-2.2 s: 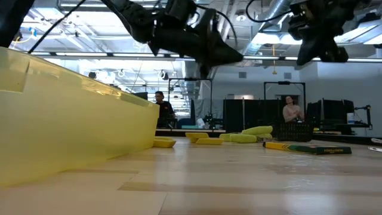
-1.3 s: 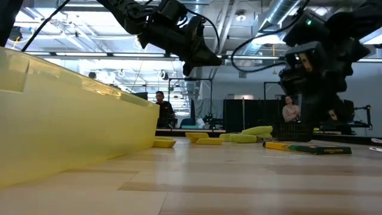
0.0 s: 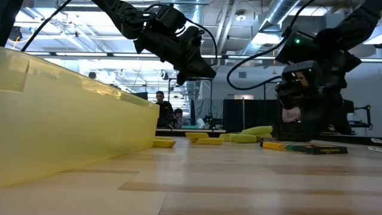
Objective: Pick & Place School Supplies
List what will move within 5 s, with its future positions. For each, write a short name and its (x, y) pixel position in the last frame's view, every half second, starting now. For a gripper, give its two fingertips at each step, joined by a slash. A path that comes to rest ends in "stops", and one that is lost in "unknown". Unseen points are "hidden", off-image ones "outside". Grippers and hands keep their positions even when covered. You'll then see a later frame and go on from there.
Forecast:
yellow and green crayon box: (304, 148) (305, 148) (303, 147) (302, 146) (304, 145) (320, 132) (339, 145) (343, 149) (343, 149) (337, 149) (329, 148)
robot's right gripper: (306, 140)/(306, 140) (313, 143)/(313, 143) (309, 144)/(309, 144) (317, 153)/(317, 153) (323, 154)/(323, 154) (334, 158)/(334, 158) (330, 157)/(330, 157) (315, 146)/(315, 146) (317, 132)/(317, 132) (331, 145)/(331, 145) (307, 140)/(307, 140)

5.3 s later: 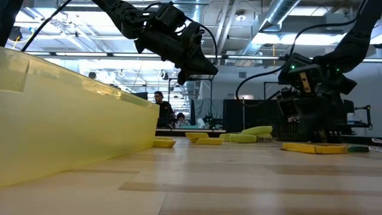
yellow and green crayon box: (325, 148) (325, 148) (325, 148) (320, 146) (305, 137) (290, 134) (284, 143) stops
robot's left gripper: (217, 72)/(217, 72) (217, 72)/(217, 72) (217, 72)/(217, 72) (217, 72)/(217, 71) (217, 71)/(217, 71) (215, 77)/(215, 77) (214, 79)/(214, 79) (220, 69)/(220, 69) (224, 74)/(224, 71) (237, 111)/(234, 116) (252, 120)/(247, 129)
robot's right gripper: (302, 137)/(302, 137) (308, 143)/(308, 143) (309, 145)/(309, 145) (315, 150)/(315, 150) (300, 154)/(300, 154) (274, 151)/(274, 151) (258, 138)/(258, 138) (243, 86)/(243, 86) (238, 42)/(238, 48) (233, 26)/(234, 37) (233, 23)/(233, 33)

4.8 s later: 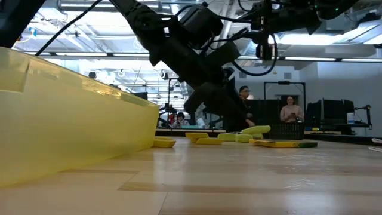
yellow and green crayon box: (284, 143) (284, 143) (284, 143) (288, 143) (288, 143) (283, 135) (270, 119) (256, 114) (252, 135) (251, 143) (251, 143)
robot's left gripper: (249, 112)/(246, 120) (251, 131)/(247, 142) (260, 130)/(257, 141) (277, 134)/(276, 145) (266, 147)/(265, 150) (266, 138)/(266, 138) (273, 84)/(273, 84) (244, 55)/(244, 55) (227, 41)/(227, 41) (240, 98)/(242, 98) (240, 129)/(242, 135)
robot's right gripper: (232, 24)/(233, 35) (234, 22)/(234, 33) (234, 22)/(234, 33) (234, 20)/(233, 31) (234, 19)/(233, 30) (234, 19)/(233, 30) (232, 9)/(231, 20) (232, 7)/(231, 17) (232, 6)/(231, 17) stops

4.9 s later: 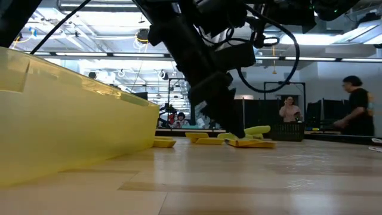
yellow and green crayon box: (251, 143) (251, 143) (252, 143) (256, 141) (258, 129) (234, 94) (179, 65) (114, 58) (80, 92) hidden hidden
robot's left gripper: (240, 130)/(242, 135) (243, 135)/(246, 140) (245, 137)/(248, 143) (251, 154)/(254, 158) (253, 141)/(253, 141) (235, 68)/(235, 68) (171, 44)/(171, 44) (106, 27)/(106, 27) (58, 70)/(57, 69) (71, 45)/(68, 23) (164, 22)/(169, 7)
robot's right gripper: (234, 4)/(232, 15) (234, 6)/(232, 17) (234, 6)/(232, 17) (234, 6)/(232, 17) (235, 5)/(233, 16) outside/(232, 9) outside/(232, 8) outside/(232, 9) outside/(232, 10) outside/(233, 9) (236, 29)/(235, 38)

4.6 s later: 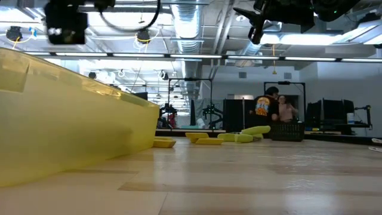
pliers with lime-green handles: (254, 133) (254, 133) (254, 133) (254, 133) (254, 133) (254, 133) (251, 133) (240, 133) stops
robot's left gripper: (88, 34)/(88, 9) (170, 29)/(174, 15) (180, 55)/(184, 44) (180, 56)/(184, 45) (180, 57)/(184, 47) (180, 57)/(184, 46) stops
robot's right gripper: outside/(233, 9) (239, 41)/(239, 49) (262, 98)/(265, 102) (258, 116)/(261, 119) (254, 107)/(257, 111) (261, 117)/(263, 121) (262, 138)/(265, 142) (243, 123)/(245, 127) (243, 120)/(244, 122) (244, 121)/(247, 127) (247, 125)/(250, 129)

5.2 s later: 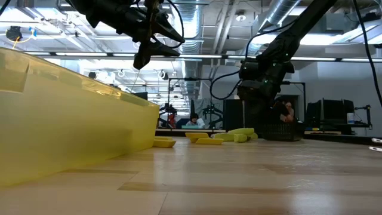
pliers with lime-green handles: (238, 133) (234, 134) (218, 108) (233, 99) (251, 91) (259, 84) (261, 70) (273, 79) (274, 87) (268, 82) (261, 90)
robot's right gripper: (247, 125)/(252, 130) (249, 140)/(253, 144) (231, 115)/(231, 116) (250, 104)/(250, 104) (273, 92)/(273, 92) (282, 88)/(282, 88) (285, 72)/(285, 72) (294, 80)/(294, 80) (287, 86)/(287, 86) (257, 87)/(257, 87) (245, 85)/(245, 85)

